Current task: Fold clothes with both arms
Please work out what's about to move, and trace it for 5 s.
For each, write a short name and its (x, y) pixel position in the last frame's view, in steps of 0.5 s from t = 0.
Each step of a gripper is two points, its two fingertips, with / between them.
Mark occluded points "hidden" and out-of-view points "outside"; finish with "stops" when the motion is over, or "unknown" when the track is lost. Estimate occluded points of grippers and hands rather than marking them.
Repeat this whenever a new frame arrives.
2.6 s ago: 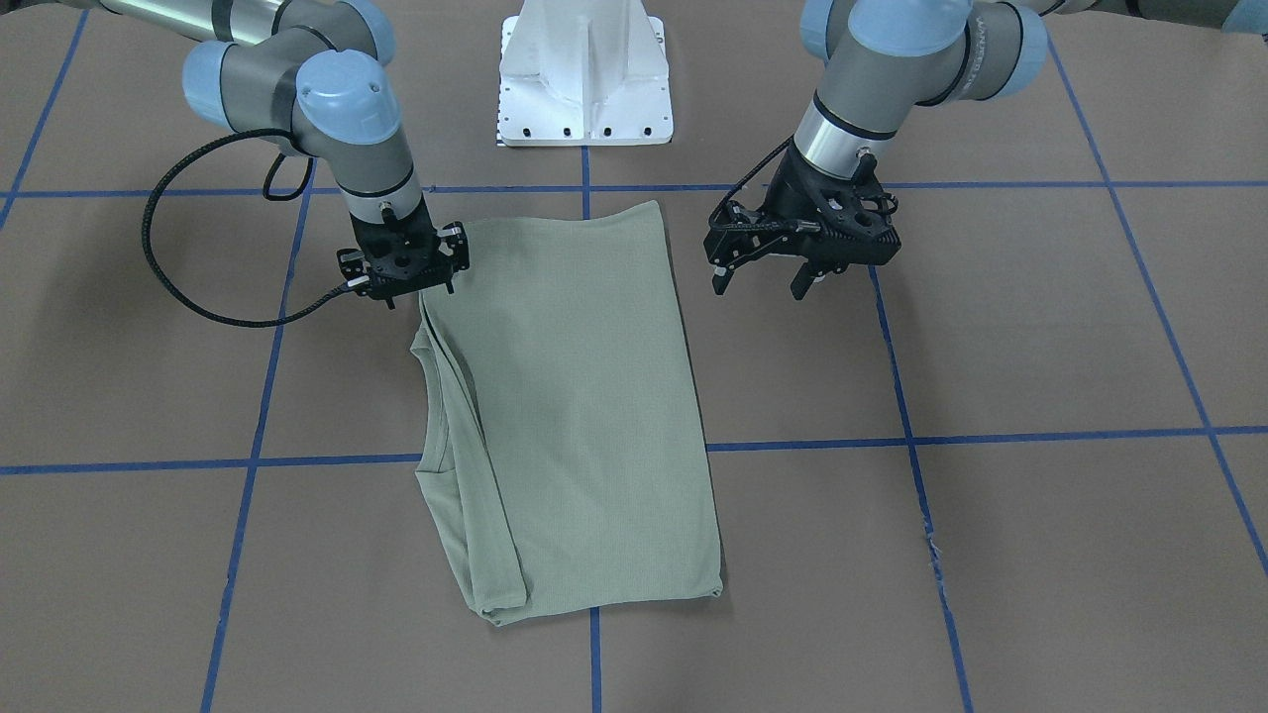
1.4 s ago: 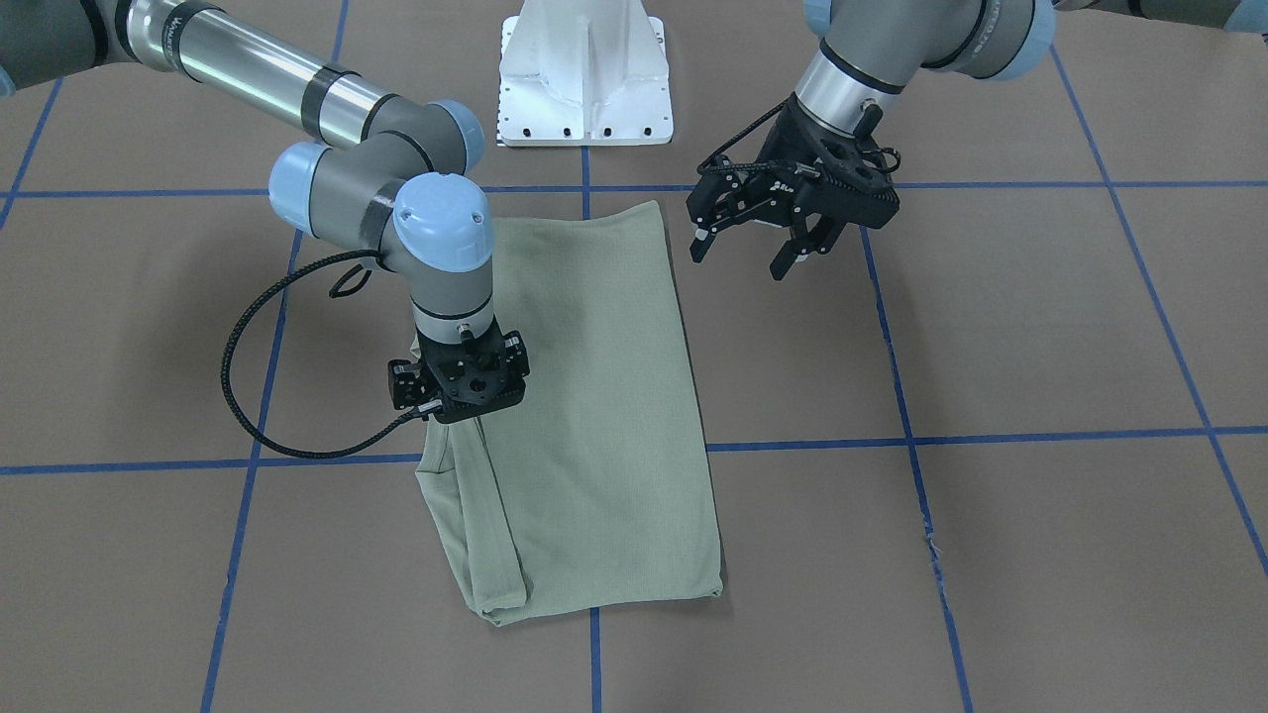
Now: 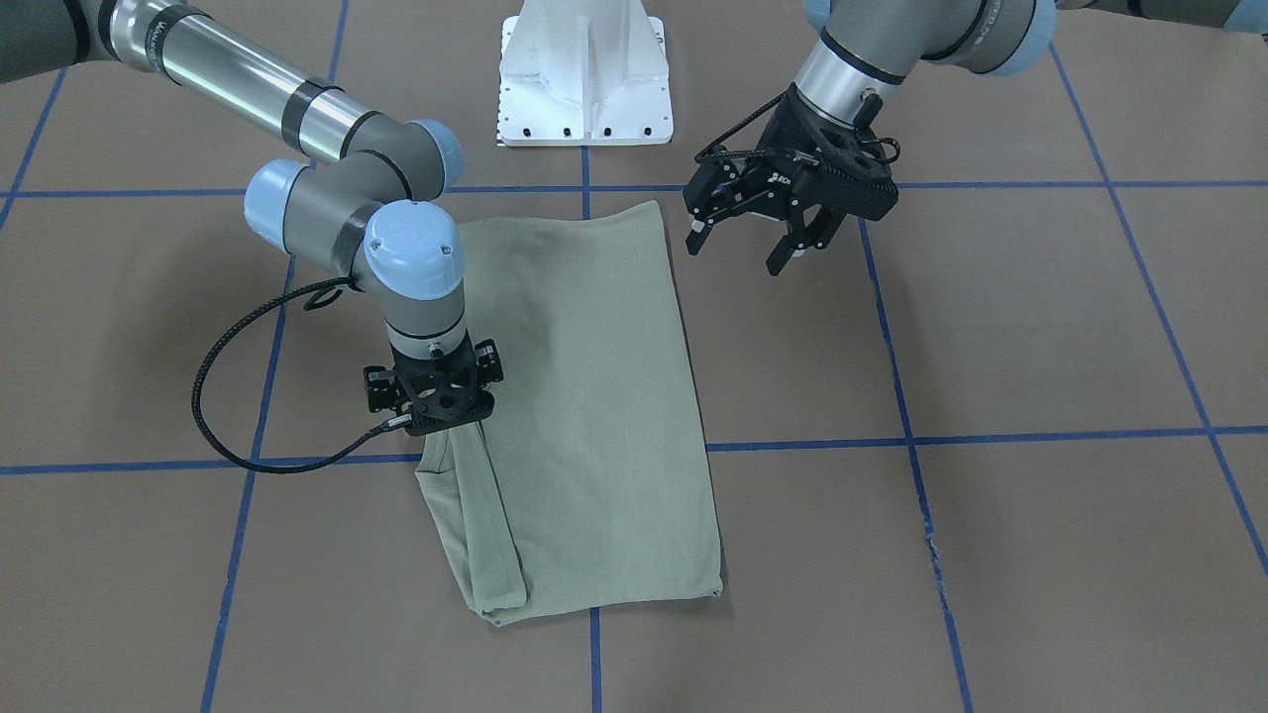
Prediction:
robot's right gripper: (473, 398)/(403, 416) (447, 409)/(375, 427) (398, 425)/(323, 446) (443, 440)/(367, 464) (471, 463)/(395, 488) (464, 465)/(390, 489) (444, 476)/(369, 499) (403, 503)/(322, 526) (466, 517)/(386, 544) (516, 540)/(440, 568) (509, 554)/(434, 582)

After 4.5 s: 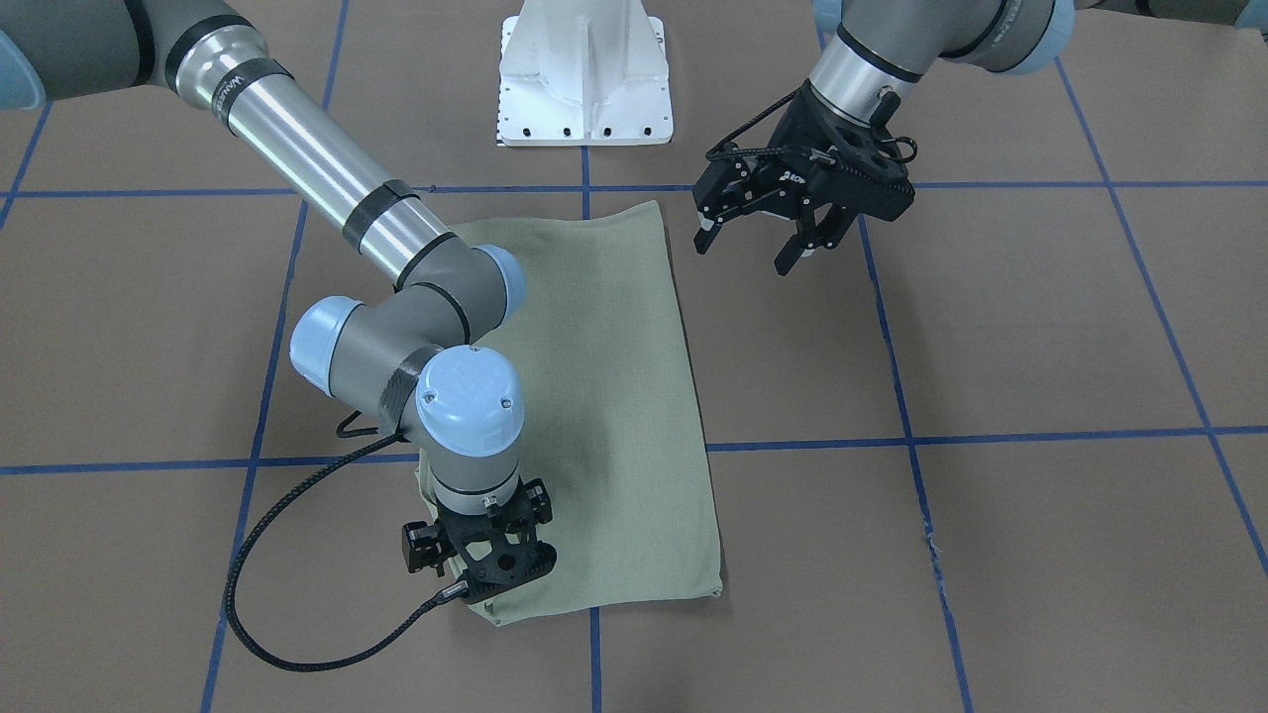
robot's left gripper: (775, 271)/(701, 250) (775, 271)/(701, 250) (776, 271)/(702, 250) (775, 271)/(701, 250) (775, 269)/(701, 248) (758, 249)/(690, 237) (702, 205)/(644, 209) (669, 197)/(618, 212) (665, 206)/(615, 224) (659, 205)/(612, 221) (658, 217)/(620, 231)
robot's right gripper: (516, 541)/(441, 569) (508, 555)/(433, 583) (470, 574)/(391, 601) (397, 607)/(310, 634) (413, 590)/(325, 621) (403, 481)/(315, 507) (373, 374)/(291, 395) (357, 350)/(276, 370) (361, 347)/(280, 367) (367, 346)/(287, 365) (372, 346)/(292, 365)

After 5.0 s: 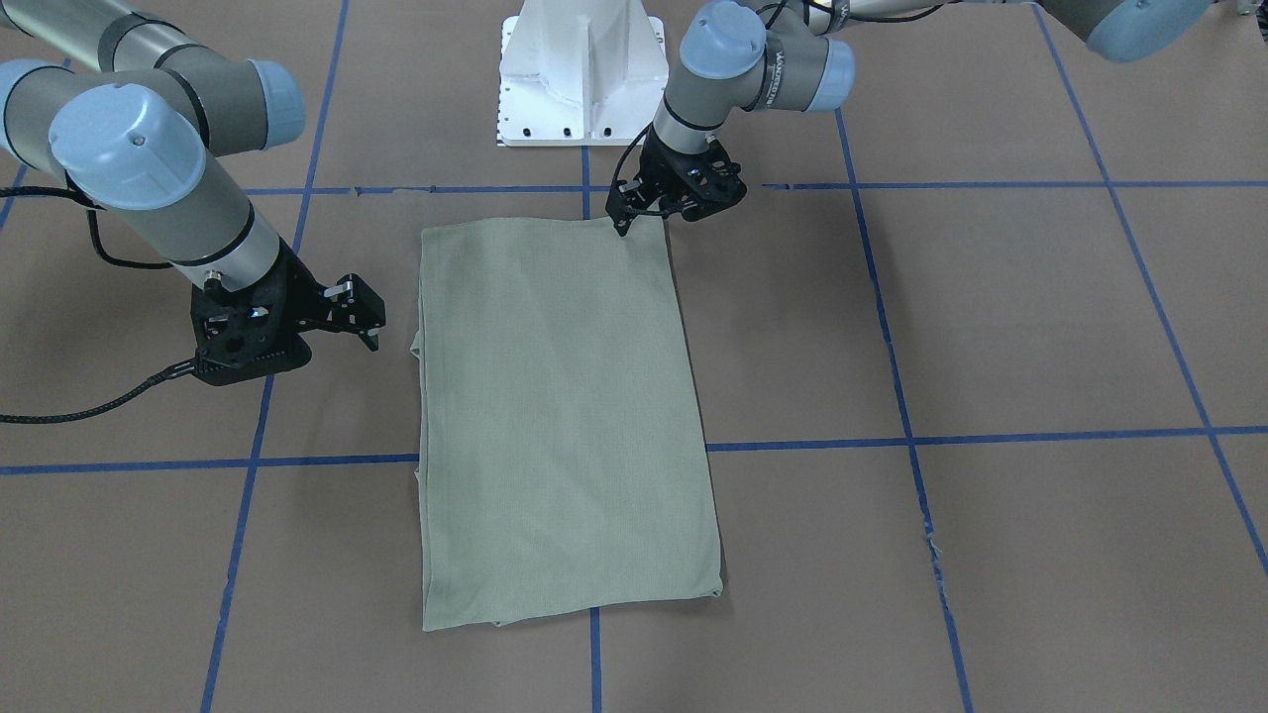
robot's left gripper: (659, 216)/(619, 231) (652, 222)/(627, 231) (647, 223)/(632, 229) (641, 224)/(640, 224) (645, 203)/(644, 204) (646, 194)/(644, 194) (642, 196)/(640, 197) (633, 191)/(632, 191) stops
robot's right gripper: (372, 346)/(292, 365) (372, 346)/(293, 365) (373, 347)/(293, 366) (375, 345)/(296, 364) (421, 310)/(347, 320) (467, 250)/(399, 248) (500, 221)/(441, 207) (501, 225)/(448, 203) stops

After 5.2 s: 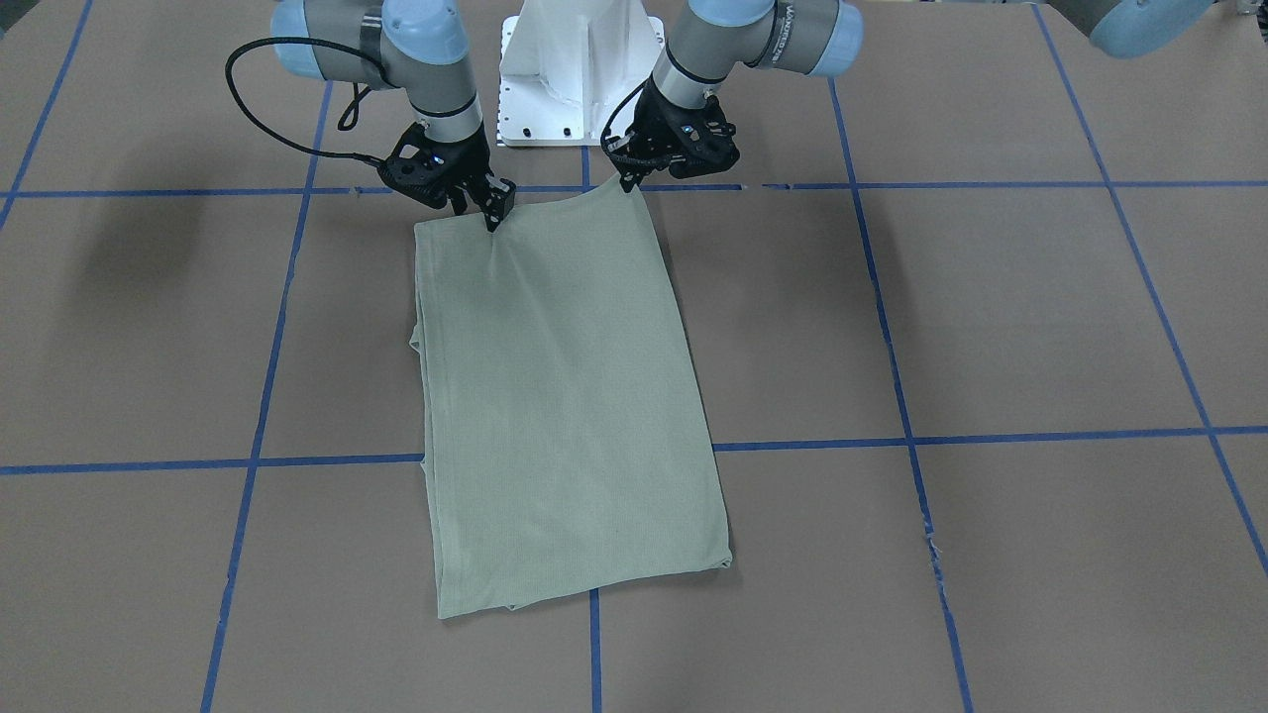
sage green shirt: (567, 400) (561, 393) (564, 376) (567, 357) (570, 346) (572, 346) (575, 345) (577, 347) (577, 355) stops
robot's left gripper: (626, 188)/(625, 188) (626, 188)/(625, 188) (625, 186)/(624, 186) (623, 165)/(622, 165) (637, 101)/(635, 101) (644, 83)/(642, 83) (663, 185)/(662, 185) (654, 260)/(653, 261) (653, 301)/(652, 301) (659, 335)/(658, 335) (668, 365)/(667, 366)
robot's right gripper: (495, 230)/(460, 214) (484, 223)/(480, 221) (494, 223)/(491, 222) (505, 199)/(502, 198) (521, 127)/(519, 126) (516, 138)/(514, 137) (499, 218)/(497, 217) (508, 276)/(506, 275) (519, 318)/(516, 317) (519, 353)/(517, 352) (520, 382)/(517, 381)

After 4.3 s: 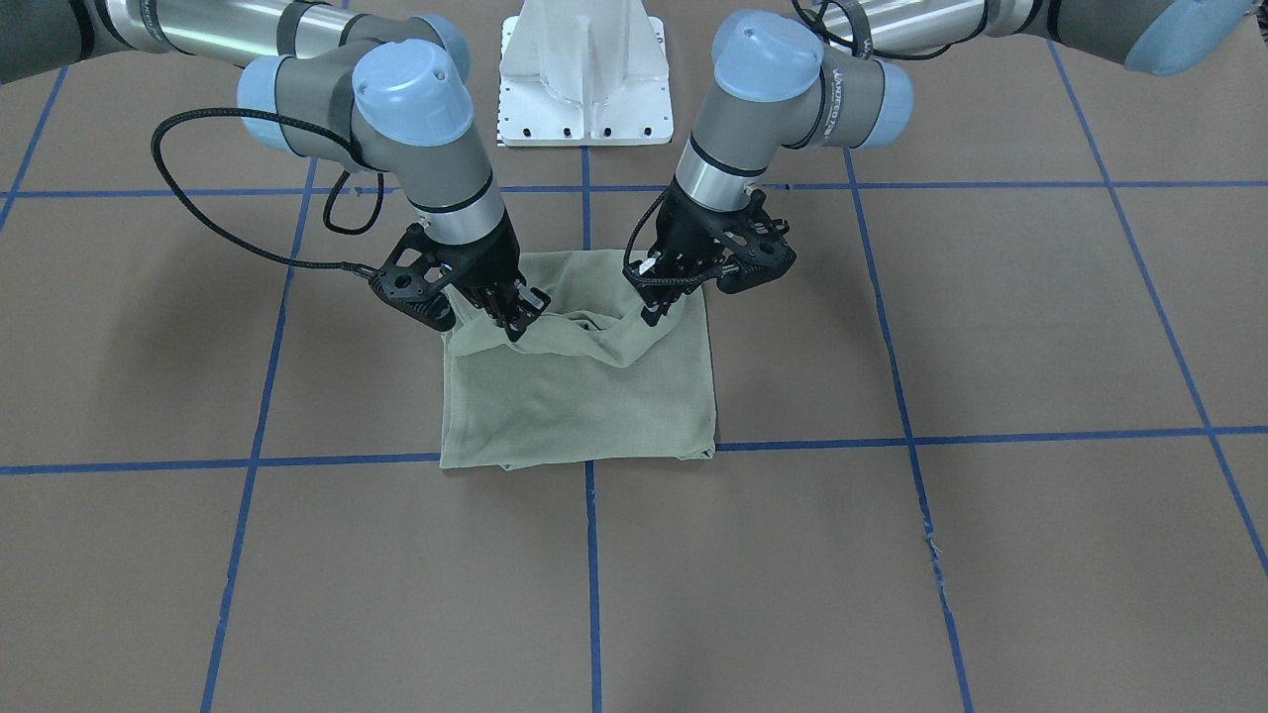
robot's left gripper: (650, 321)/(649, 321) (666, 353)/(664, 353) (674, 375)/(672, 376) (716, 397)/(674, 415) (778, 415)/(716, 436) (942, 415)/(870, 423) (1169, 408)/(1079, 404) outside/(1231, 328) outside outside outside
robot's right gripper: (516, 337)/(514, 336) (522, 370)/(519, 368) (517, 389)/(514, 387) (517, 428)/(482, 408) (528, 428)/(463, 403) (363, 460)/(283, 443) (40, 463)/outside outside outside outside outside

